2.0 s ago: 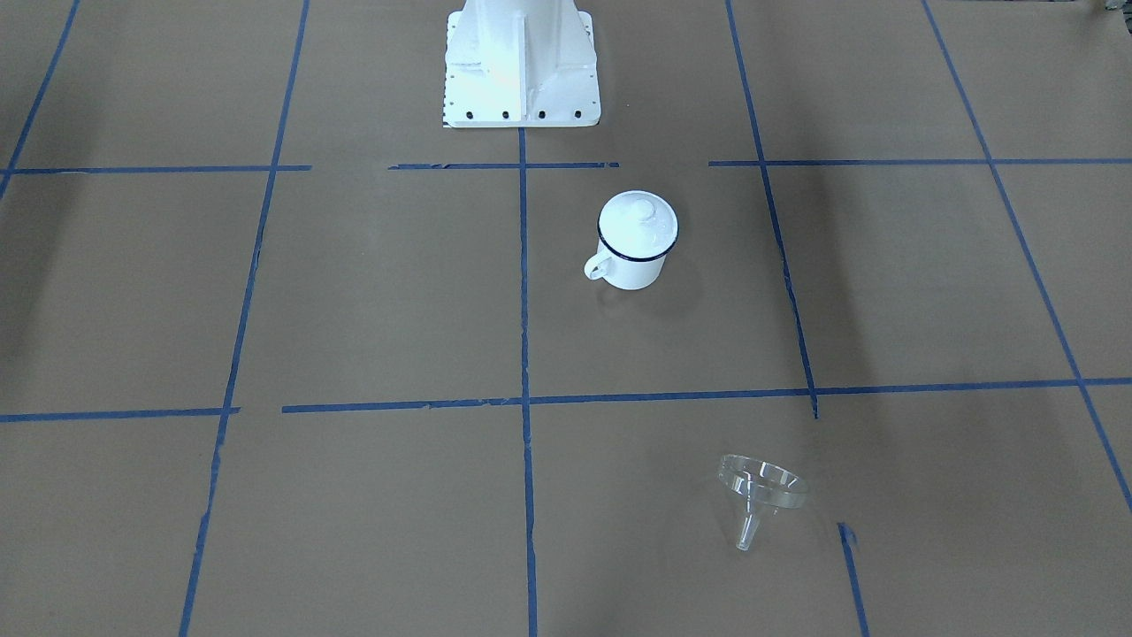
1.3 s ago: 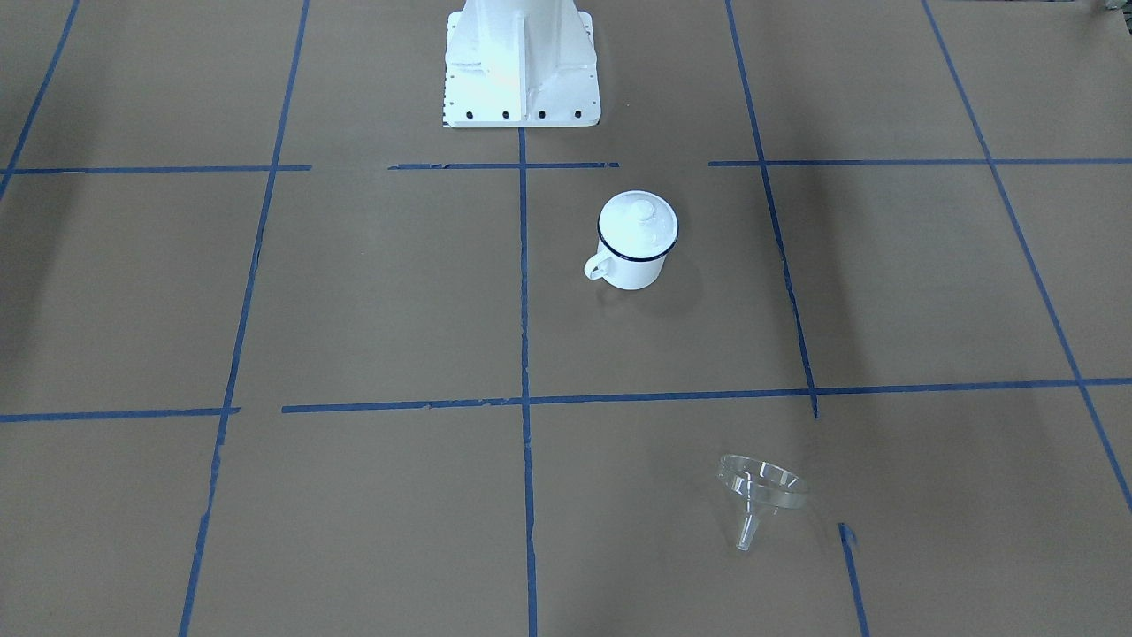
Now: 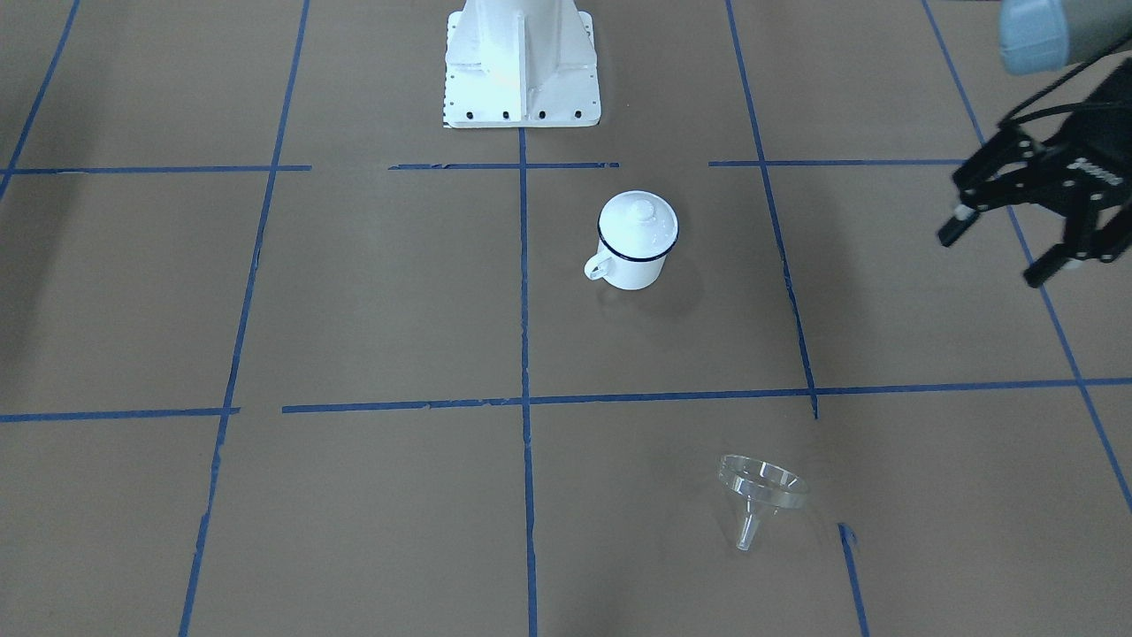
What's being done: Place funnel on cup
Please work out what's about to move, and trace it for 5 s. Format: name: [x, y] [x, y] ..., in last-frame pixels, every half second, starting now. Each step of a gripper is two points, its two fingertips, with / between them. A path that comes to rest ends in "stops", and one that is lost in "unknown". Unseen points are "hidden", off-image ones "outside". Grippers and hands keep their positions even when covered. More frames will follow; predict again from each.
white round lid with knob: [637, 223] [637, 223] [637, 223] [637, 223] [637, 223] [637, 223] [641, 222] [672, 210] [704, 199] [729, 216] [749, 252]
robot's left gripper: [930, 274]/[856, 238] [712, 230]/[649, 213] [659, 209]/[595, 209] [667, 202]/[604, 207] [663, 207]/[610, 212] [663, 208]/[614, 214] [660, 210]/[619, 214] [650, 209]/[627, 211] [685, 191]/[660, 191] [783, 190]/[758, 188] [782, 257]/[760, 254]

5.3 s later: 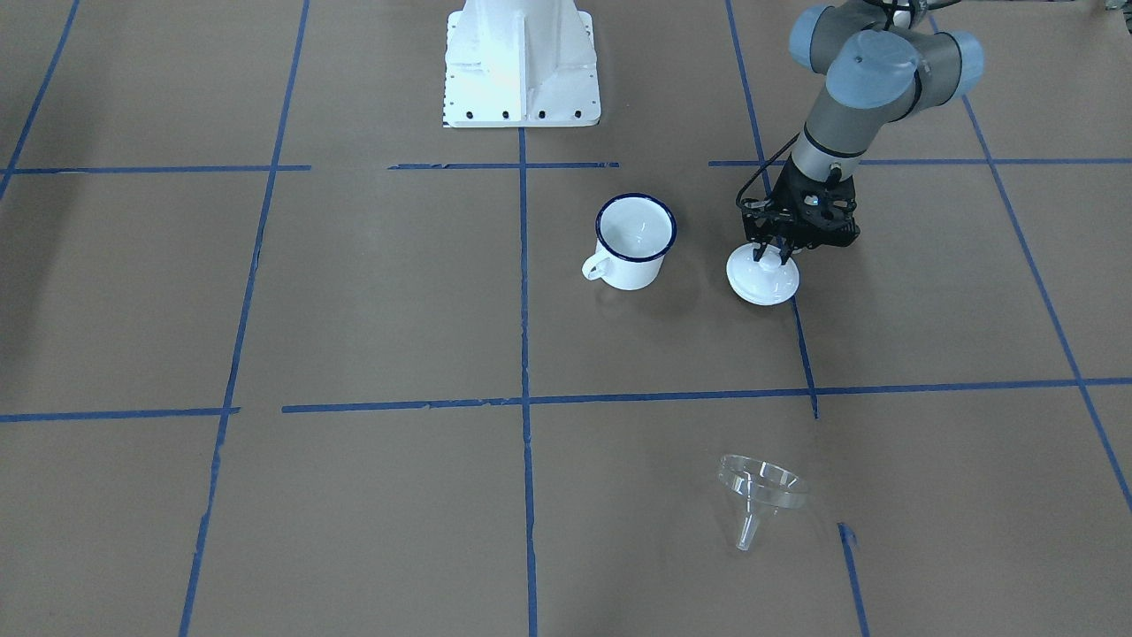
clear funnel: [759, 492] [759, 492] [759, 492] [759, 492] [759, 492] [759, 492] [759, 492] [764, 495] [770, 500] [763, 477] [726, 398]
robot's left gripper: [780, 264]/[758, 261] [778, 266]/[755, 262] [787, 250]/[727, 241] [742, 259]/[687, 263] [718, 337]/[691, 355] [747, 403]/[731, 425] [772, 457]/[761, 485] [772, 489]/[764, 514] [772, 511]/[771, 514] [770, 513]/[770, 514] [710, 445]/[709, 446]

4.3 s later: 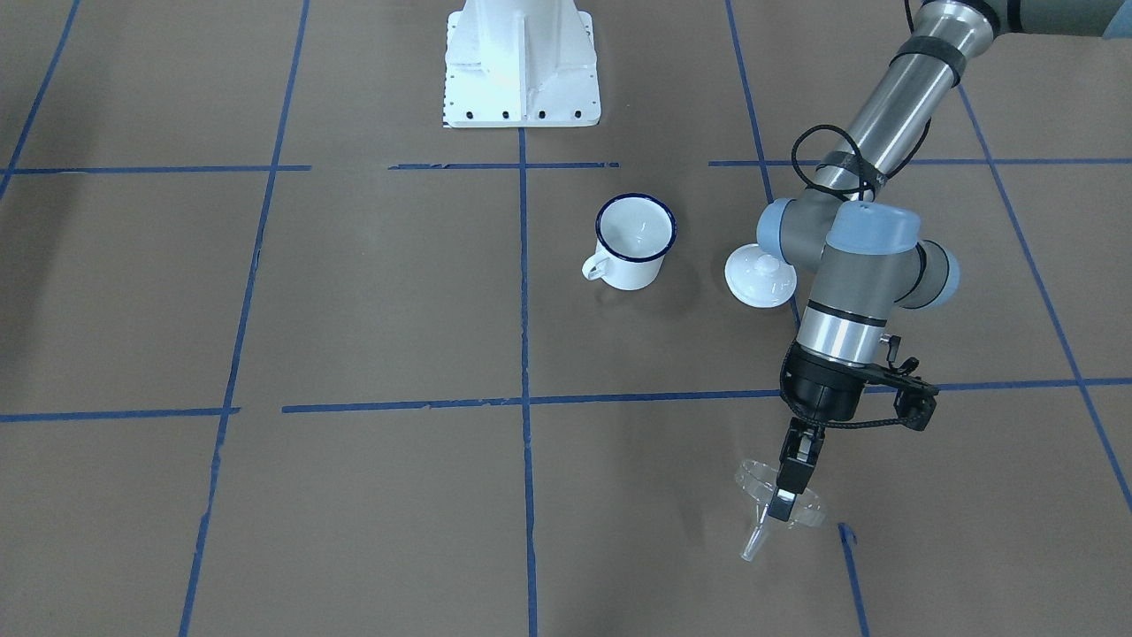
clear funnel: [775, 503] [738, 424] [702, 346] [679, 296] [660, 254] [641, 213] [635, 203] [636, 208] [637, 214] stops
robot's left gripper: [778, 518]/[777, 520] [734, 476]/[733, 477] [680, 363]/[678, 364] [660, 250]/[657, 251] [631, 213]/[627, 214] [596, 226]/[592, 228] [606, 225]/[604, 227] [604, 231]/[601, 232] [607, 240]/[604, 242] [612, 244]/[607, 246] [635, 225]/[589, 242]

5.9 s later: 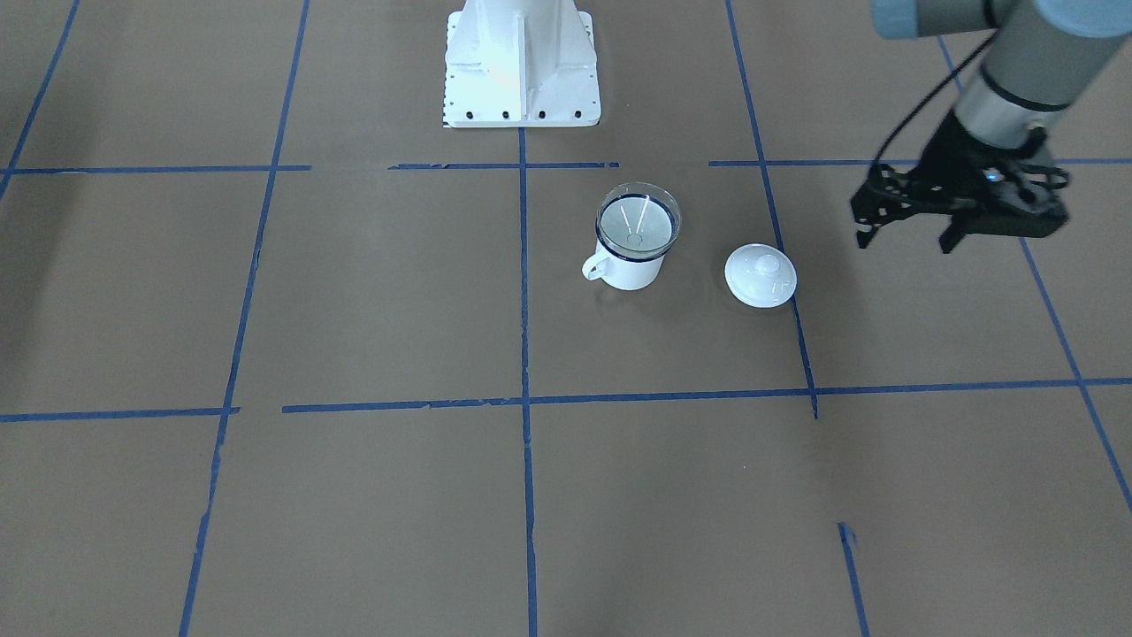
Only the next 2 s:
robot's left gripper: [934, 249]/[857, 244] outside/[1087, 233] outside stops

